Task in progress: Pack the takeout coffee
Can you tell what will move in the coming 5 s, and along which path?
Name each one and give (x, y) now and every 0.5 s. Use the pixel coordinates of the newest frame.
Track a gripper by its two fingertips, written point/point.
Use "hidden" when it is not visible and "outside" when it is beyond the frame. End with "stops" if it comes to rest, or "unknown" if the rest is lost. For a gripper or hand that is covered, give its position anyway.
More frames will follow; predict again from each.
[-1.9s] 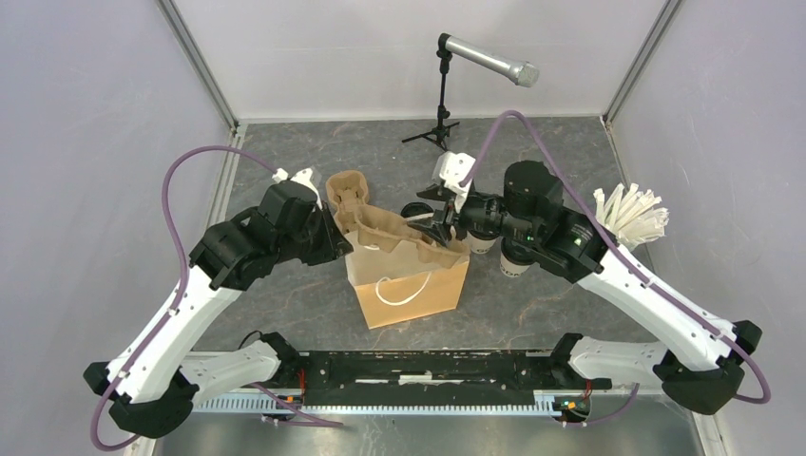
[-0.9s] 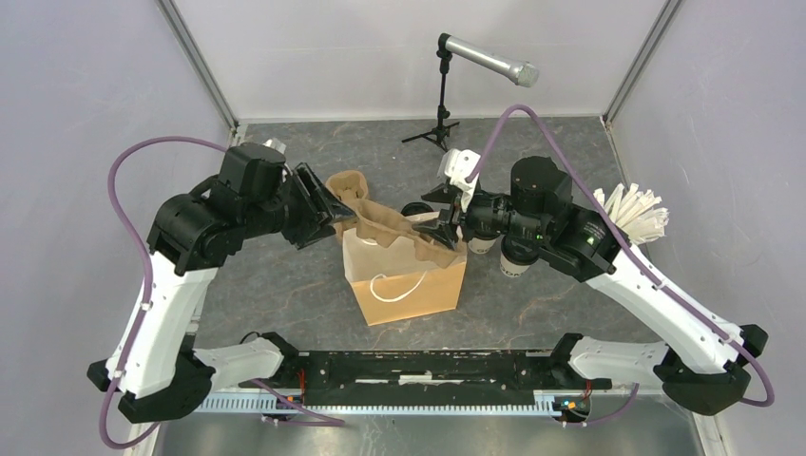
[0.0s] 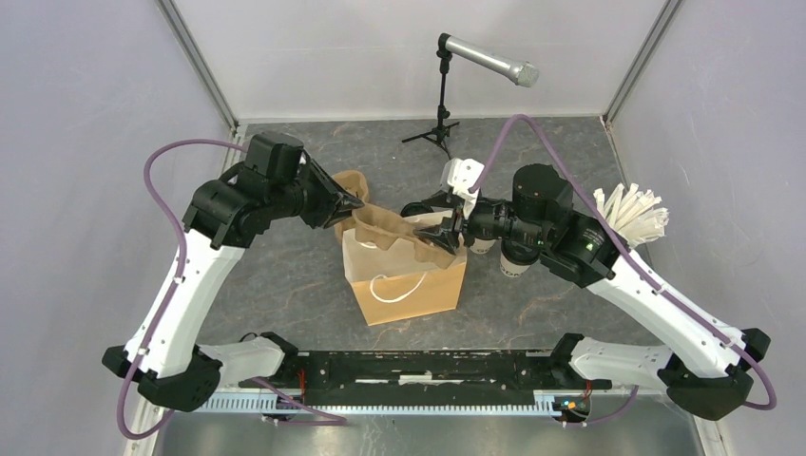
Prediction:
cardboard cup carrier: (403, 233) (410, 221) (412, 218) (412, 218) (412, 218) (412, 216) (412, 215) (412, 214) (411, 212) (414, 209) (423, 204)
robot's left gripper: (357, 208)/(361, 204) (368, 189)/(368, 189) (376, 184)/(376, 184) (375, 179)/(375, 179) (373, 175)/(373, 175) (374, 173)/(374, 173) (375, 173)/(375, 173) (376, 173)/(376, 173) (376, 173)/(376, 173) (368, 173)/(380, 167) (330, 203)/(337, 201)
robot's right gripper: (414, 230)/(422, 202) (406, 231)/(414, 202) (423, 207)/(432, 179) (422, 218)/(431, 195) (418, 223)/(426, 201) (416, 223)/(424, 202) (411, 224)/(418, 204) (411, 220)/(416, 206) (411, 221)/(418, 203) (411, 218)/(417, 205) (424, 207)/(430, 194)

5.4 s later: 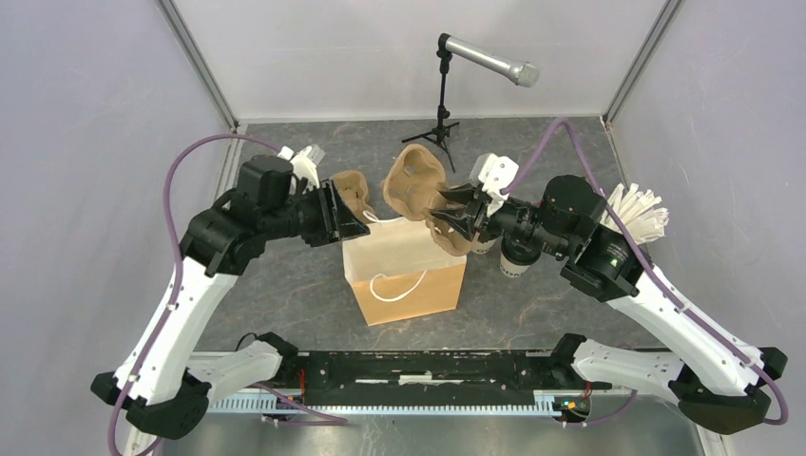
brown paper bag: (404, 272) (404, 272) (405, 272) (407, 271) (407, 271) (406, 274) (405, 275) (407, 275) (412, 274) (419, 269) (424, 270)
cardboard cup carrier: (431, 200) (421, 208) (411, 219) (407, 231) (401, 233) (394, 219) (394, 220) (404, 237) (408, 249) (415, 254) (421, 258)
robot's left gripper: (358, 232)/(368, 229) (367, 212)/(379, 209) (368, 205)/(381, 202) (370, 198)/(382, 193) (357, 187)/(370, 178) (325, 219)/(341, 210) (335, 251)/(349, 242) (348, 241)/(348, 241) (350, 228)/(352, 227) (343, 236)/(353, 230) (351, 232)/(364, 224)
robot's right gripper: (432, 207)/(439, 193) (423, 216)/(428, 201) (411, 230)/(414, 215) (407, 242)/(409, 227) (402, 239)/(404, 225) (396, 227)/(399, 212) (397, 230)/(399, 215) (405, 246)/(406, 231) (408, 257)/(408, 242) (413, 262)/(414, 247) (419, 269)/(419, 254)

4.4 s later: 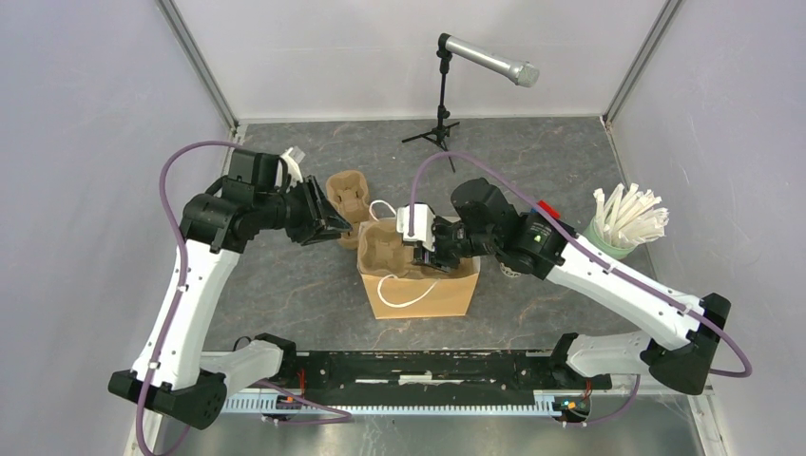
brown paper bag: (418, 268) (423, 270) (426, 271) (426, 271) (426, 269) (426, 260) (427, 253) (430, 253) (432, 253) stops
cardboard cup carrier: (414, 253) (420, 257) (423, 260) (423, 260) (423, 259) (425, 256) (426, 254) (430, 255) (431, 256) hidden hidden
robot's left gripper: (341, 233)/(351, 227) (350, 237)/(362, 229) (364, 205)/(377, 196) (376, 210)/(389, 204) (394, 205)/(394, 205) (402, 189)/(402, 189) (390, 196)/(399, 188) (355, 212)/(373, 201) (363, 233)/(380, 223) (376, 233)/(376, 233) (355, 235)/(369, 231)
robot's right gripper: (412, 261)/(413, 247) (417, 267)/(418, 252) (420, 270)/(420, 254) (420, 269)/(420, 254) (420, 270)/(420, 254) (422, 266)/(423, 250) (423, 264)/(424, 248) (428, 259)/(430, 244) (428, 265)/(432, 243) (420, 256)/(424, 235) (410, 259)/(414, 238)

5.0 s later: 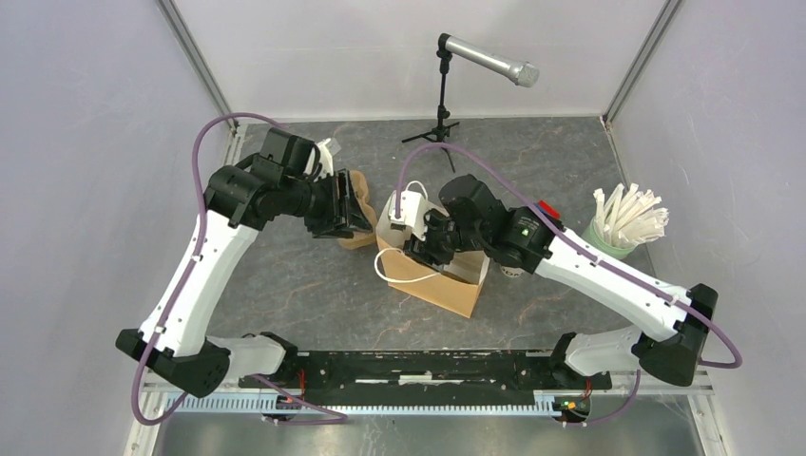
brown paper bag: (432, 260) (434, 257) (433, 253) (432, 249) (431, 247) (431, 247) (414, 251) (397, 266) stops
robot's left gripper: (355, 233)/(371, 229) (375, 206)/(391, 203) (373, 217)/(373, 217) (350, 227)/(355, 226) (358, 218)/(383, 214) (364, 223)/(384, 220) (364, 224)/(364, 224) (343, 242)/(343, 242) stops
robot's right gripper: (409, 259)/(414, 238) (413, 247)/(425, 214) (425, 208)/(457, 171) (463, 181)/(507, 161) (499, 185)/(540, 175) (486, 201)/(516, 190) (482, 209)/(510, 197) (473, 212)/(500, 201) (472, 220)/(500, 207) (475, 228)/(502, 214) (476, 228)/(504, 214)

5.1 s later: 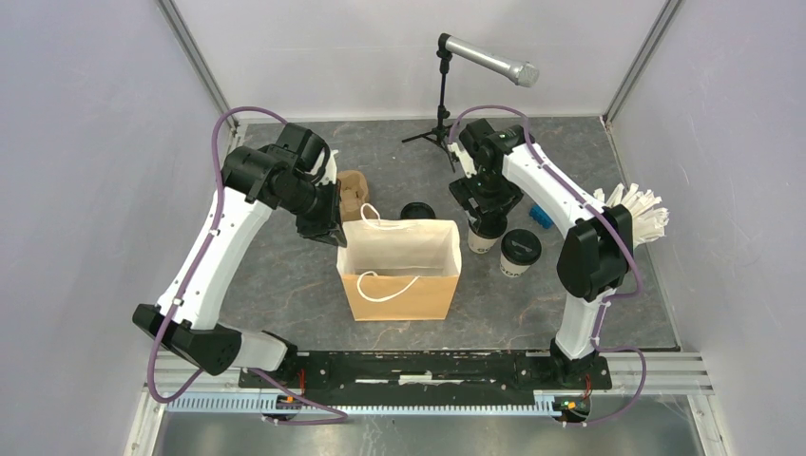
brown paper bag: (399, 268) (399, 268) (399, 268) (399, 268) (398, 268) (397, 268) (395, 268) (395, 268) (395, 268) (401, 265) (419, 253)
white coffee cup with black lid: (484, 231) (484, 231) (484, 231) (484, 231) (473, 216) (458, 197) (444, 179) (410, 195) (386, 243) (396, 241) (413, 233)
robot's left gripper: (345, 244)/(345, 244) (345, 244)/(345, 244) (345, 244)/(345, 244) (346, 242)/(346, 242) (341, 242)/(350, 241) (330, 230)/(346, 228) (322, 230)/(340, 227) (326, 242)/(343, 239) (328, 240)/(344, 236) (333, 245)/(348, 241) (371, 229)/(371, 229)
robot's right gripper: (475, 228)/(504, 214) (472, 224)/(501, 209) (472, 224)/(501, 209) (474, 228)/(502, 213) (476, 227)/(502, 214) (479, 210)/(507, 196) (456, 186)/(485, 165) (430, 203)/(451, 176) (408, 264)/(421, 228) (410, 257)/(424, 222) (429, 253)/(444, 216)

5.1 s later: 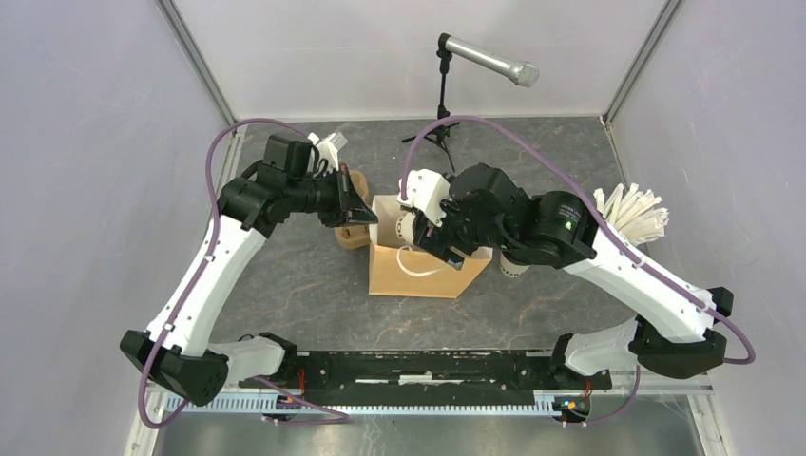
brown paper bag: (424, 249) (422, 251) (416, 273) (413, 288) (413, 288) (412, 288) (411, 288) (408, 287) (405, 283) stops
white coffee cup with black lid: (418, 231) (417, 249) hidden hidden hidden hidden hidden hidden hidden hidden hidden
robot's left gripper: (376, 219)/(376, 219) (354, 235)/(369, 231) (346, 278)/(361, 272) (347, 285)/(359, 281) (354, 287)/(358, 286) (354, 291)/(357, 290) (346, 291)/(360, 289) (354, 294)/(354, 294) (353, 300)/(353, 300) stops
robot's right gripper: (433, 246)/(449, 210) (427, 265)/(439, 228) (412, 305)/(421, 266) (412, 320)/(420, 282) (410, 311)/(419, 274) (411, 312)/(418, 276) (422, 314)/(428, 279) (417, 313)/(422, 278) (416, 305)/(421, 271) (414, 296)/(420, 261) (424, 299)/(429, 265)

